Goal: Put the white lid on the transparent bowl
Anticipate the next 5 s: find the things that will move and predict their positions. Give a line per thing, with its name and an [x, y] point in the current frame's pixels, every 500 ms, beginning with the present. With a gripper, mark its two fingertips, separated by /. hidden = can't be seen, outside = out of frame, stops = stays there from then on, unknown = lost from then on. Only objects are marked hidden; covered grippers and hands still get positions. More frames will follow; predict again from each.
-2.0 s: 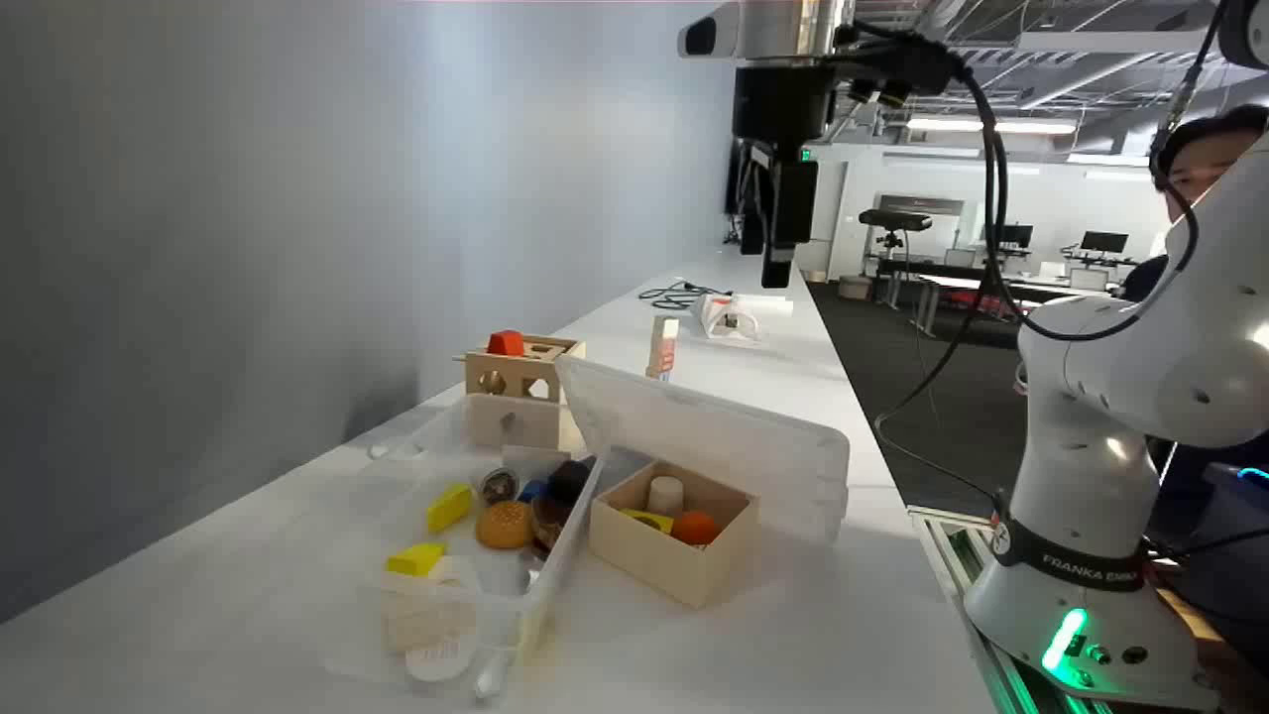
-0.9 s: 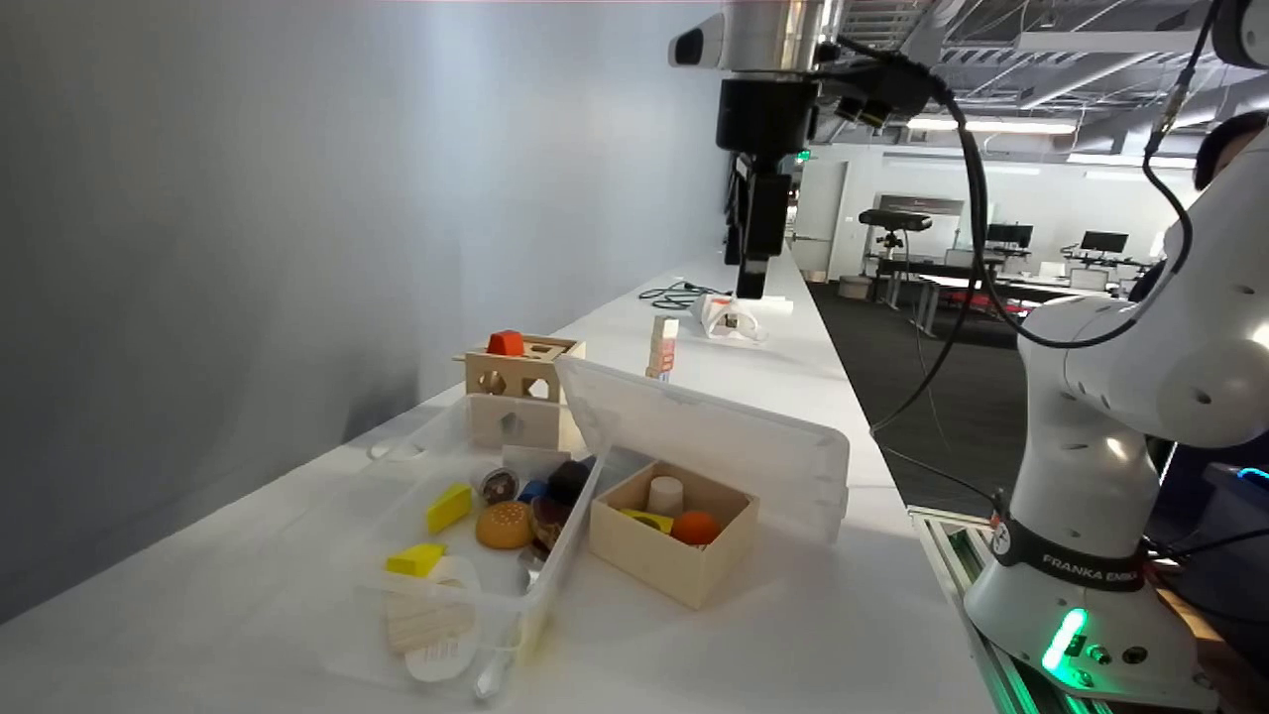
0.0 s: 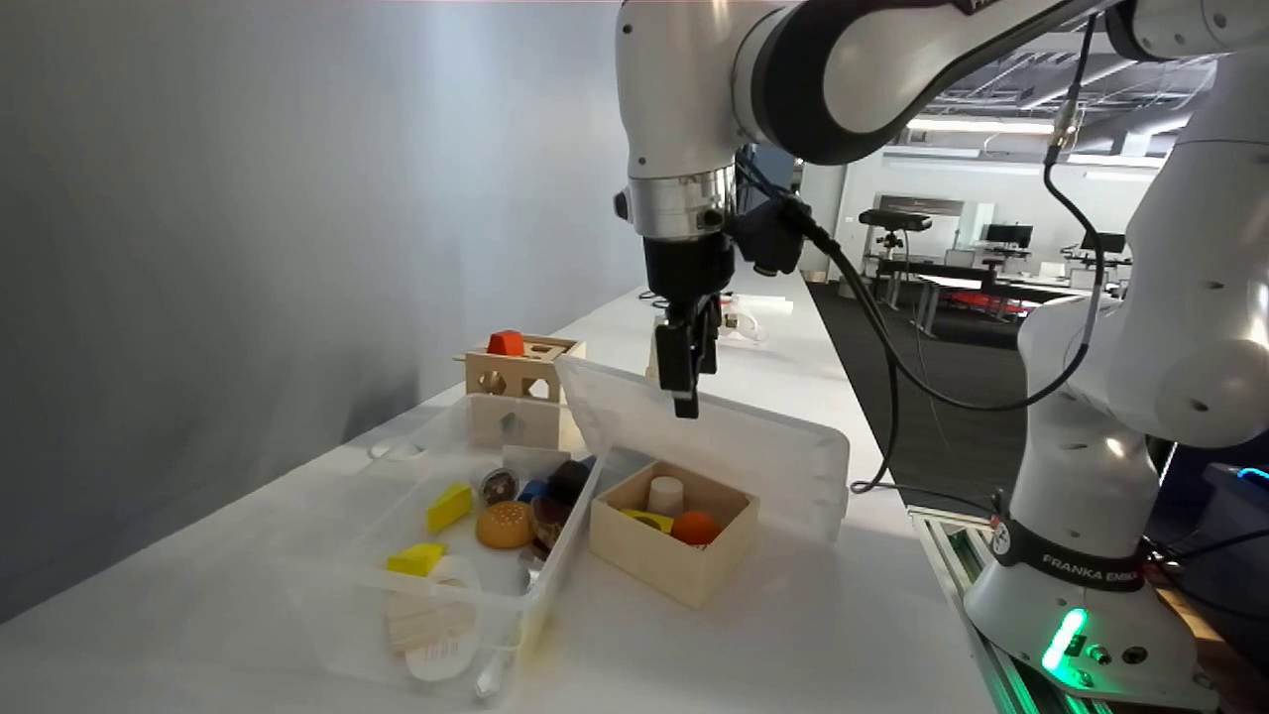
white plastic lid: [706, 450] [706, 450] [708, 442] [745, 396] [714, 301] [669, 268] [668, 261] [631, 258] [563, 261] [525, 239] [459, 256]
gripper: [706, 372]/[686, 413] [697, 387]/[684, 411] [693, 382]/[688, 390] [738, 324]/[735, 332] [724, 237]/[721, 246] [696, 204]/[696, 215] [709, 193]/[714, 205] [688, 188]/[694, 200] [639, 172]/[648, 187] [620, 162]/[627, 178] [583, 175]/[590, 194]

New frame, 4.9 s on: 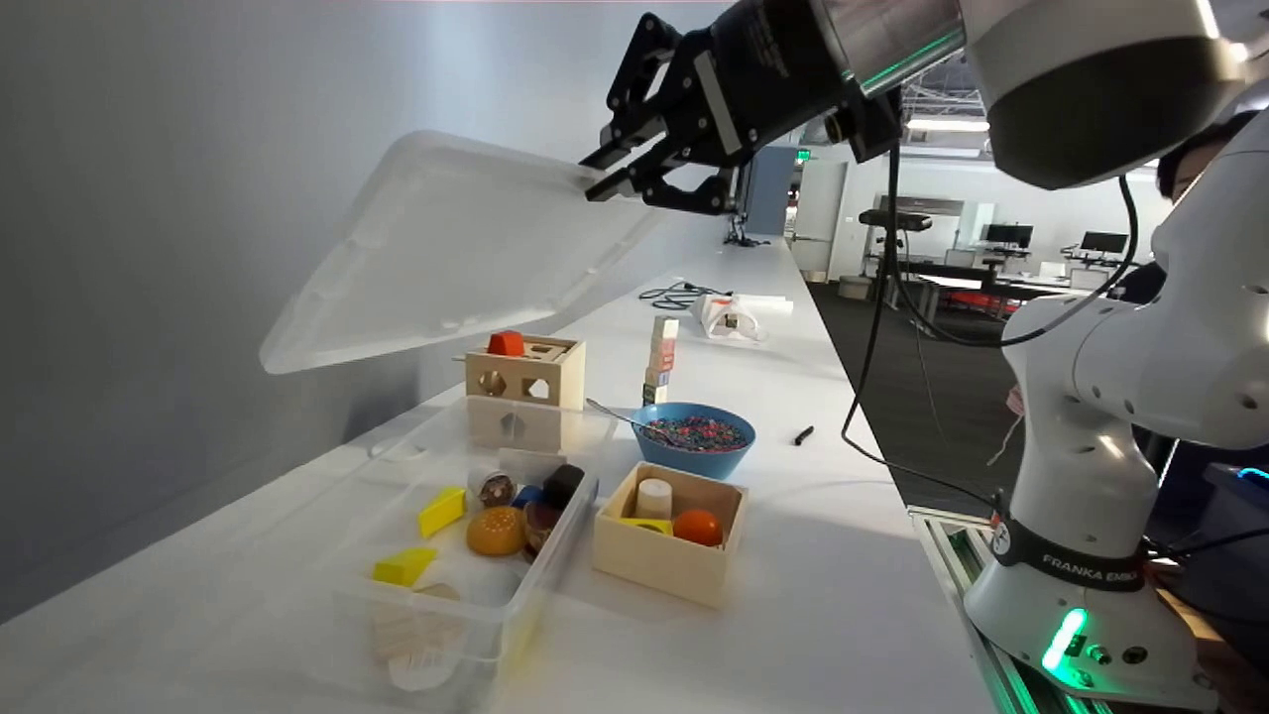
white plastic lid: [460, 250] [454, 293] [434, 305] [395, 350] [396, 357] [426, 378] [430, 424] [458, 457] [461, 466] [470, 479] [478, 495]
gripper: [586, 174]/[593, 192] [578, 202]/[585, 220] [572, 225]/[578, 244] [555, 254]/[561, 274] [559, 265]/[565, 285] [566, 289]/[570, 307] [570, 325]/[574, 342] [566, 378]/[571, 393] [566, 395]/[572, 412] [566, 402]/[592, 463] [567, 410]/[613, 499]

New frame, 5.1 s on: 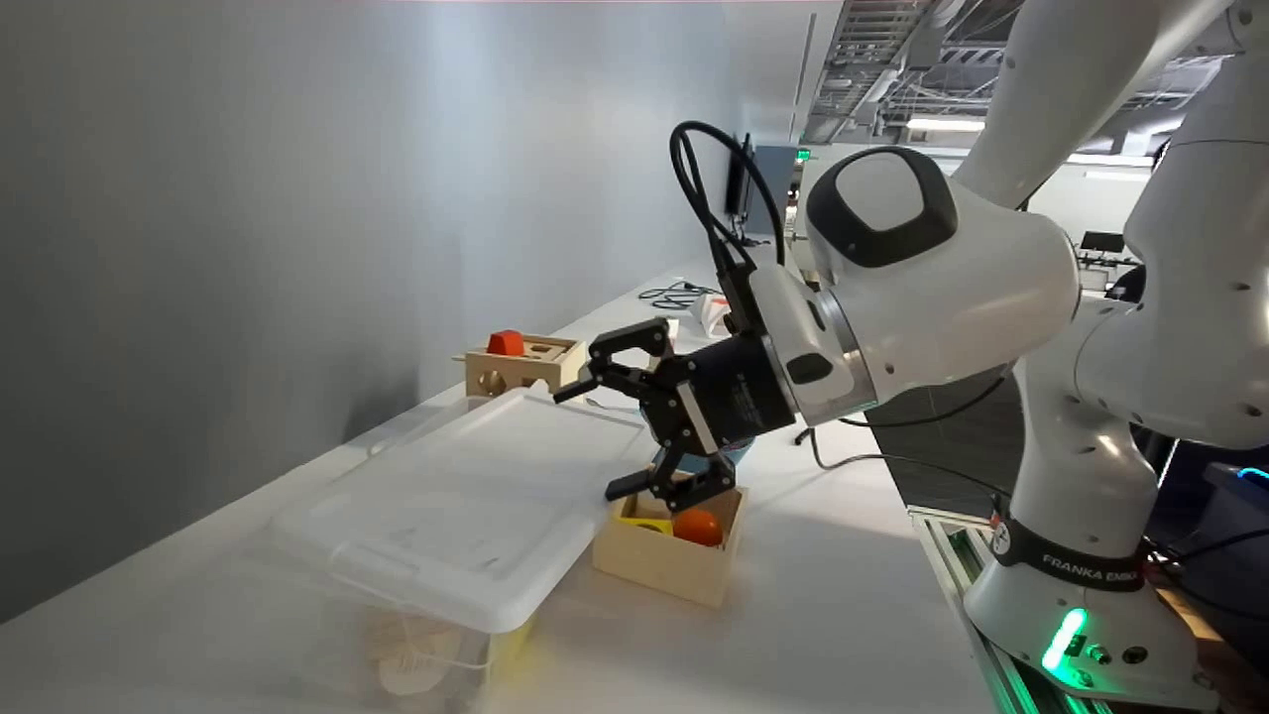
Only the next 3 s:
white plastic lid: [480, 500] [480, 500] [480, 500] [480, 500] [481, 500] [471, 497] [452, 492]
gripper: [562, 401]/[608, 490] [572, 413]/[631, 496] [596, 410]/[651, 478] [600, 420]/[655, 482] [592, 422]/[647, 477] [574, 413]/[633, 470] [557, 390]/[618, 444]

